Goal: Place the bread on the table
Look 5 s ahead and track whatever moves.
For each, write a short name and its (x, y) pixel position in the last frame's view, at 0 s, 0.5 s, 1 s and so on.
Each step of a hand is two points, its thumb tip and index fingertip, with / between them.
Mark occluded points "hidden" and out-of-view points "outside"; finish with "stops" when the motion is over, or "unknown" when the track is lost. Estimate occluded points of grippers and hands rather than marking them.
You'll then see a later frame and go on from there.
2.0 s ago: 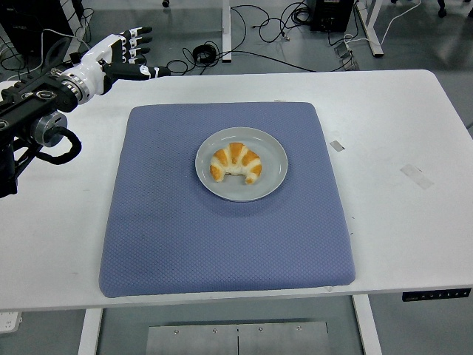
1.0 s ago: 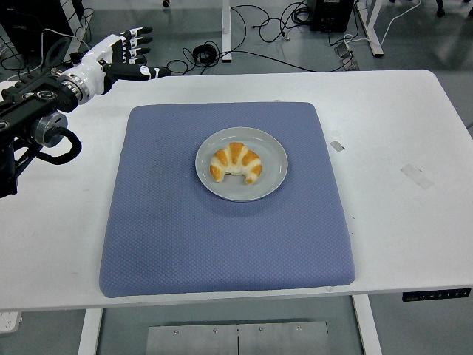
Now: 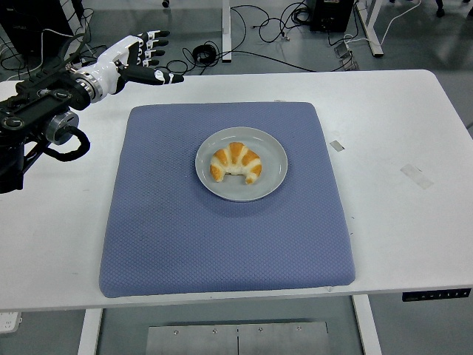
white and black robot hand: (184, 78)/(170, 33) (204, 86)/(197, 35) (223, 96)/(224, 40) (231, 119)/(246, 62) (236, 140)/(259, 83) (224, 161)/(250, 107) (222, 169)/(246, 115) (235, 180)/(257, 126) (237, 179)/(257, 127) (236, 181)/(254, 133) (246, 180)/(261, 141)

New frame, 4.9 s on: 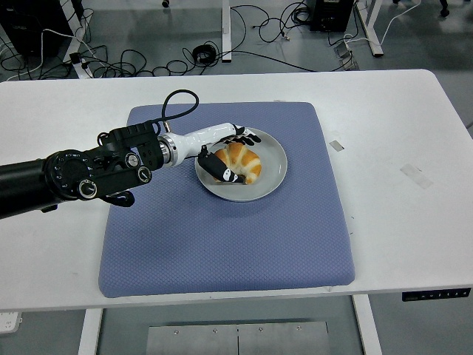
golden croissant: (236, 162) (236, 162) (235, 165) (235, 167) (234, 168) (235, 166) (222, 155) (207, 143) (177, 132) (163, 137) (159, 144)
white and black robot hand: (245, 180)/(261, 141) (246, 179)/(262, 141) (245, 176)/(261, 146) (244, 175)/(259, 149) (244, 171)/(258, 150) (244, 168)/(257, 149) (229, 155)/(241, 136) (214, 141)/(225, 124) (184, 130)/(193, 113) (169, 135)/(178, 118) (167, 142)/(176, 124)

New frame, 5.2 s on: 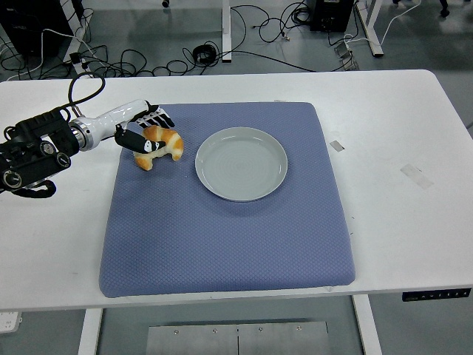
white and black robot hand: (166, 144)/(174, 126) (166, 149)/(176, 124) (166, 151)/(177, 118) (165, 143)/(169, 89) (167, 115)/(163, 59) (159, 78)/(146, 23) (137, 49)/(112, 2) (116, 40)/(85, 1) (106, 41)/(75, 1) (104, 39)/(72, 1) (101, 35)/(68, 0)

